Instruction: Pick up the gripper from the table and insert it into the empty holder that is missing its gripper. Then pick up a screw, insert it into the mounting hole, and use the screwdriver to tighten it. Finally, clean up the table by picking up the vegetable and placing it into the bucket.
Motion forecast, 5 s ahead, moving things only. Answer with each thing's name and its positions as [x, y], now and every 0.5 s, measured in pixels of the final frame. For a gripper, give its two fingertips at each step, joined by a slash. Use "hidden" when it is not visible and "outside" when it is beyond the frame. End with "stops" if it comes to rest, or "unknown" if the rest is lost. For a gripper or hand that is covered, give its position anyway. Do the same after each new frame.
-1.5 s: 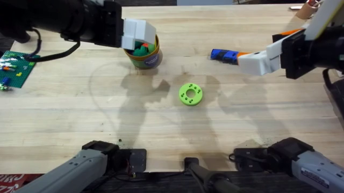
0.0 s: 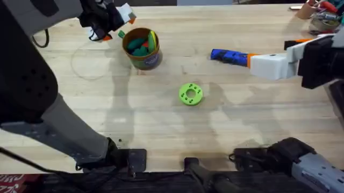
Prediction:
green toy vegetable bundle: [125, 37] hidden hidden hidden [103, 35] [130, 36] [143, 40] [145, 42] stops
left gripper: [109, 39]/[133, 23] [114, 41]/[130, 30] [118, 42]/[126, 36] [118, 43]/[125, 36] [97, 33]/[105, 29] [125, 37]/[134, 33] [126, 42]/[150, 36] [100, 47]/[141, 49] [88, 56]/[133, 63] [86, 58]/[132, 66] [86, 58]/[132, 66]
right gripper: [248, 58]/[285, 45] [248, 59]/[284, 45] [247, 60]/[284, 47] [242, 61]/[277, 48] [243, 56]/[279, 42] [264, 52]/[304, 36] [280, 51]/[320, 33] [302, 56]/[339, 40] [305, 62]/[343, 47] stops

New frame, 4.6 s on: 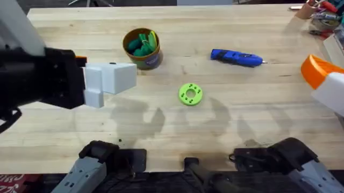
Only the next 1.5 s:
left gripper: [86, 58]/[132, 66] [87, 58]/[132, 66] [90, 57]/[133, 63] [94, 56]/[134, 60]
right gripper: [305, 63]/[343, 48] [303, 64]/[343, 49] [286, 61]/[325, 48] [269, 58]/[307, 47]

